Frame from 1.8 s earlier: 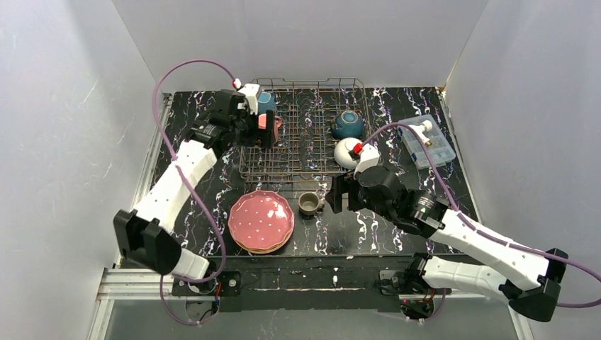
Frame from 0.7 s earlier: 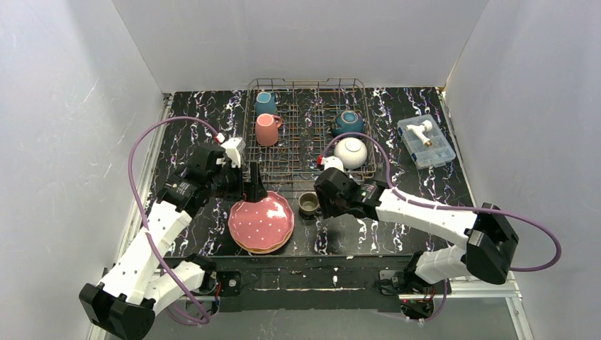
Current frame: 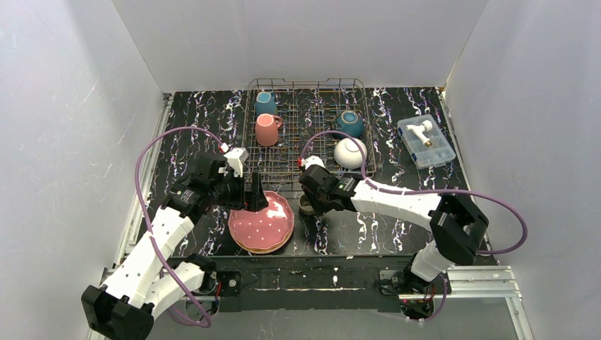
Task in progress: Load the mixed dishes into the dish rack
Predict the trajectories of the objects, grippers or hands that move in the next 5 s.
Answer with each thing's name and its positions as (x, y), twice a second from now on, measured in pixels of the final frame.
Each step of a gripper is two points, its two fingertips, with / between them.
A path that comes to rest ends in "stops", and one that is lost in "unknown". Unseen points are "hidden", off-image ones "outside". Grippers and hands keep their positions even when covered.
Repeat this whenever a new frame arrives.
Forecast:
robot's left gripper: (244, 198)/(267, 204) (244, 198)/(267, 204) (244, 198)/(267, 204) (244, 198)/(267, 204) (244, 197)/(266, 203) (244, 197)/(267, 203) (245, 198)/(267, 204) (251, 198)/(271, 206) (264, 197)/(280, 205) (275, 200)/(285, 203) (282, 206)/(287, 201)
robot's right gripper: (317, 207)/(329, 200) (319, 209)/(331, 200) (312, 212)/(322, 202) (312, 202)/(321, 195) (308, 199)/(317, 195) (310, 198)/(316, 195) (311, 196)/(312, 196) (316, 200)/(318, 200) (319, 196)/(321, 196) (317, 194)/(319, 194) (310, 196)/(311, 195)

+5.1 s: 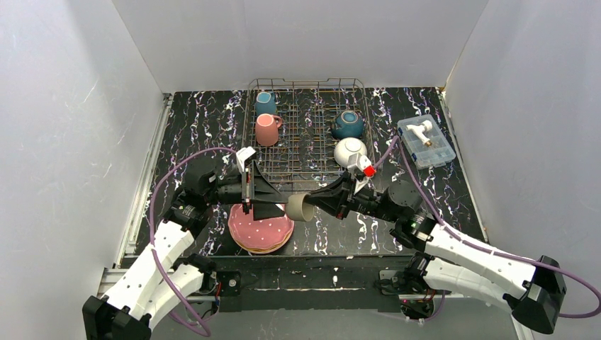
small gray cup: (300, 208) (292, 212) (284, 216) (284, 214) (284, 211) (284, 210) (286, 207) (291, 198) (291, 183) (281, 167) (271, 157)
robot's left gripper: (283, 212)/(285, 203) (283, 217)/(284, 204) (281, 218)/(281, 206) (280, 218)/(279, 209) (280, 215)/(278, 208) (280, 214)/(278, 208) (281, 210)/(280, 204) (286, 201)/(285, 196) (285, 182)/(291, 178) (266, 164)/(280, 161) (258, 155)/(274, 154)
robot's right gripper: (306, 197)/(306, 195) (298, 199)/(298, 197) (289, 203)/(290, 201) (289, 201)/(290, 199) (292, 198)/(292, 196) (292, 198)/(292, 195) (299, 206)/(303, 192) (315, 205)/(322, 186) (323, 203)/(333, 187) (327, 205)/(338, 189) (333, 204)/(344, 189)

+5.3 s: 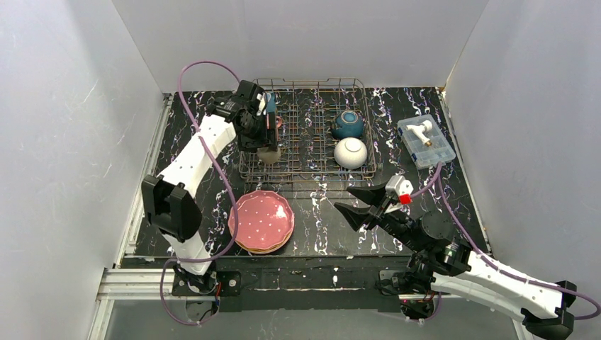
robot's left gripper: (258, 150)/(274, 149) (254, 148)/(270, 148) (253, 155)/(268, 156) (253, 156)/(268, 157) (252, 155)/(267, 156) (249, 156)/(270, 158) (248, 156)/(272, 158) (248, 146)/(273, 147) (241, 158)/(268, 160) (234, 182)/(262, 183) (229, 200)/(256, 198)
robot's right gripper: (334, 204)/(346, 188) (335, 205)/(348, 189) (333, 207)/(347, 190) (327, 210)/(342, 192) (324, 210)/(341, 190) (325, 211)/(342, 191) (326, 210)/(343, 190) (324, 208)/(344, 188) (318, 207)/(340, 190) (317, 209)/(339, 195) (307, 217)/(330, 203)

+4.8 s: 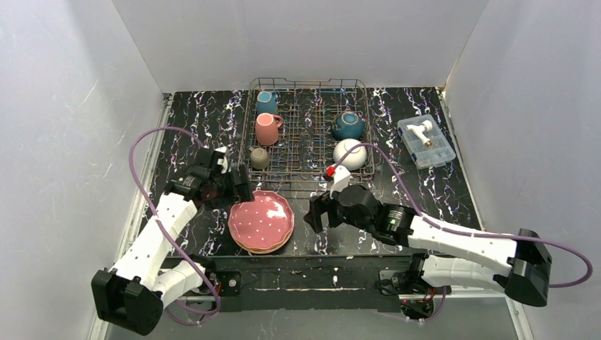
pink dotted plate: (261, 220) (261, 220) (261, 220) (261, 220) (264, 220) (272, 221) (283, 228) (293, 234) (303, 245) (310, 254) (313, 258)
yellow plate: (261, 224) (261, 224) (261, 224) (261, 224) (264, 224) (271, 225) (282, 231) (293, 237) (303, 248) (310, 257) (313, 260)
robot's left gripper: (227, 203)/(253, 199) (226, 215)/(249, 205) (228, 219)/(249, 208) (234, 222)/(254, 210) (240, 222)/(257, 212) (248, 223)/(266, 216) (258, 226)/(276, 221) (270, 242)/(288, 240) (277, 260)/(296, 263) (282, 271)/(302, 277) (280, 260)/(302, 268)
robot's right gripper: (304, 217)/(326, 204) (293, 222)/(314, 209) (288, 223)/(309, 214) (283, 221)/(305, 215) (283, 221)/(303, 219) (290, 218)/(302, 219) (300, 219)/(311, 220) (313, 230)/(325, 230) (323, 239)/(333, 239) (330, 245)/(340, 245) (332, 242)/(347, 241)

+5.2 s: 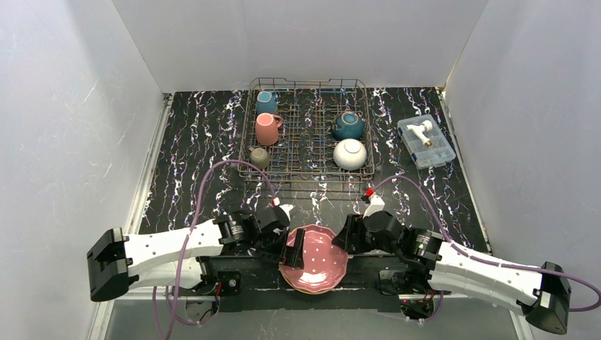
small gray cup: (260, 158) (260, 158) (260, 158) (260, 158) (260, 158) (260, 158) (260, 158) (257, 153) (253, 145) (248, 139) (248, 132)
pink mug: (268, 130) (268, 130) (268, 130) (268, 130) (268, 130) (268, 130) (268, 129) (268, 125) (270, 120) (270, 117) (273, 113)
light blue mug: (267, 103) (267, 103) (267, 103) (267, 103) (267, 103) (267, 103) (267, 103) (270, 100) (277, 96) (283, 95) (291, 95)
white bowl: (349, 154) (349, 154) (349, 154) (349, 154) (349, 154) (349, 154) (349, 155) (347, 159) (340, 166) (329, 172) (316, 177)
dark teal bowl: (348, 125) (348, 125) (348, 125) (348, 125) (348, 125) (348, 125) (349, 126) (350, 130) (349, 137) (345, 146) (339, 154)
robot's left gripper: (279, 259)/(302, 267) (271, 245)/(295, 254) (264, 226)/(288, 240) (263, 220)/(282, 239) (267, 225)/(284, 246) (266, 225)/(284, 246) (251, 225)/(270, 244) stops
robot's right gripper: (332, 241)/(348, 240) (338, 218)/(357, 215) (343, 189)/(367, 184) (358, 169)/(381, 166) (356, 167)/(381, 164) (352, 163)/(375, 161) (350, 164)/(372, 162) (346, 172)/(367, 171) (331, 185)/(351, 182) (312, 199)/(332, 193) (288, 214)/(308, 204)

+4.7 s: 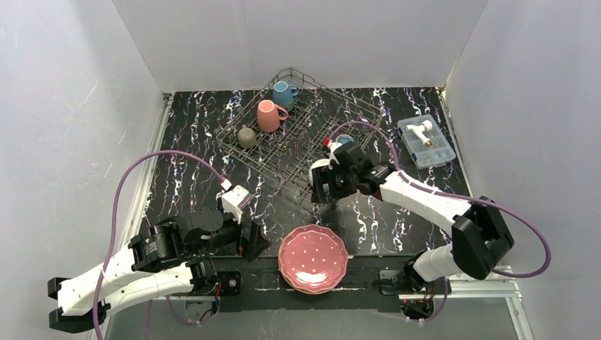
small gray cup: (246, 137) (249, 129) (251, 121) stops
pink mug: (269, 116) (274, 112) (279, 108) stops
light blue mug: (285, 95) (294, 95) (303, 96) stops
white bowl: (325, 175) (312, 178) (299, 181) stops
dark teal bowl: (344, 148) (336, 157) (329, 165) stops
robot's left gripper: (250, 224)/(270, 242) (250, 223)/(270, 241) (250, 223)/(270, 241) (246, 221)/(268, 237) (243, 211)/(269, 219) (253, 219)/(277, 226) (265, 241)/(281, 245) (274, 260)/(286, 262) stops
robot's right gripper: (310, 200)/(331, 194) (286, 214)/(306, 204) (276, 209)/(296, 198) (290, 197)/(313, 185) (308, 185)/(333, 175) (327, 200)/(348, 192) (339, 228)/(354, 224) (339, 245)/(350, 242) (336, 246)/(346, 244) (338, 247)/(343, 247) (342, 245)/(342, 245)

